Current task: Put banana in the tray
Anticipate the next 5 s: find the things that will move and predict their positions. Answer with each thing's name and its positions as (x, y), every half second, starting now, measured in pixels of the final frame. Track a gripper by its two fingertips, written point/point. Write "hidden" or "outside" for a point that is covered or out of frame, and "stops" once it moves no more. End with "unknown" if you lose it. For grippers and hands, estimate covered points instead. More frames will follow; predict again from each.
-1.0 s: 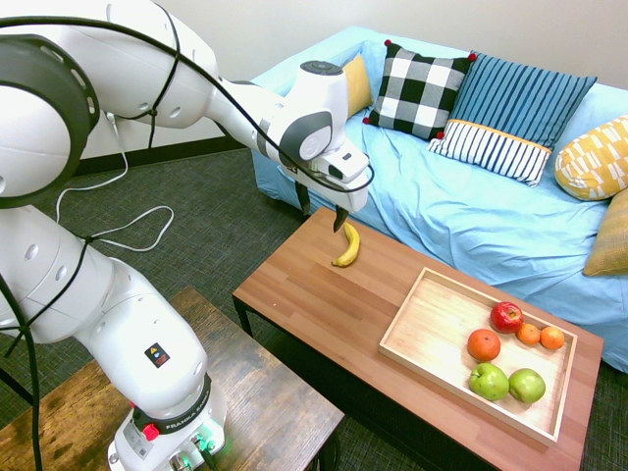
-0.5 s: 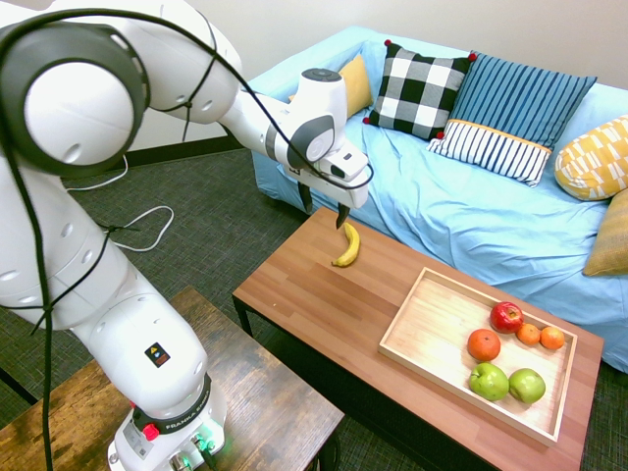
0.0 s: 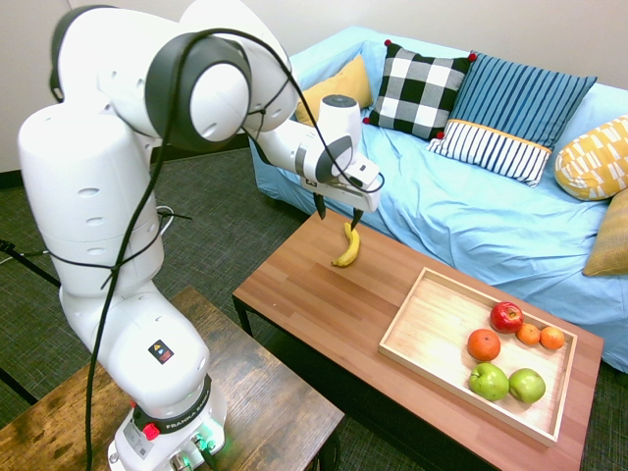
yellow banana: (350, 246) (350, 246) (350, 246) (350, 246) (350, 246) (352, 245) (366, 229) (404, 254) (442, 280) (446, 312) (445, 321)
gripper: (354, 229)/(327, 218) (363, 238)/(337, 229) (361, 248)/(337, 239) (363, 252)/(339, 243) (365, 251)/(344, 243) (362, 250)/(350, 245) (373, 234)/(366, 231) (423, 241)/(417, 237) (459, 285)/(453, 279) (458, 320)/(452, 313) (456, 329)/(450, 322)

